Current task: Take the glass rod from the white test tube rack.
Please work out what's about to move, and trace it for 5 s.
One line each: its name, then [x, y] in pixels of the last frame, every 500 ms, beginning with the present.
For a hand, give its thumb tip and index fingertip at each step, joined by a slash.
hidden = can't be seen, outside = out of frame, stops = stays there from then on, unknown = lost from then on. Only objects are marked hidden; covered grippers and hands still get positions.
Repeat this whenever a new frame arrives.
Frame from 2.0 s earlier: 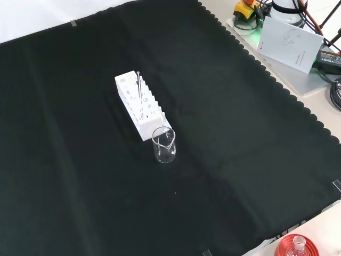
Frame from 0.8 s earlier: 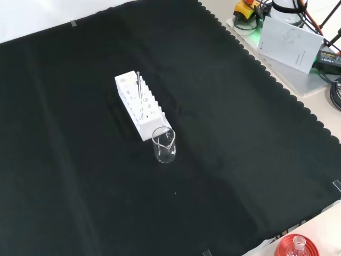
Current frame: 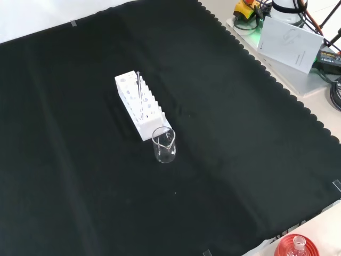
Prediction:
white five-fingered robot hand: outside outside outside outside outside outside [170, 8]/[149, 7] [167, 22]/[145, 21] [164, 34]/[141, 34] [159, 42]/[136, 43] [156, 51]/[133, 53]

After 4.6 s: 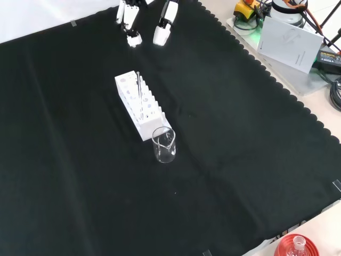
white five-fingered robot hand: [158, 43]/[135, 45] [155, 53]/[132, 55] [152, 62]/[129, 66] [148, 66]/[124, 70] [144, 66]/[119, 71] [145, 67]/[118, 72] [147, 69]/[121, 72] [150, 71]/[128, 74] [152, 76]/[132, 78] [149, 77]/[134, 79] [146, 79]/[136, 81]

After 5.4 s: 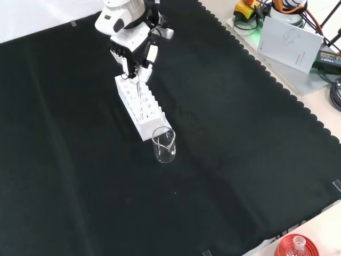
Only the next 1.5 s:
glass rod: [140, 96] [137, 94] [138, 87] [141, 76]
white five-fingered robot hand: [142, 80]/[135, 82] [139, 72]/[131, 74] [140, 62]/[132, 64] [144, 50]/[136, 52]

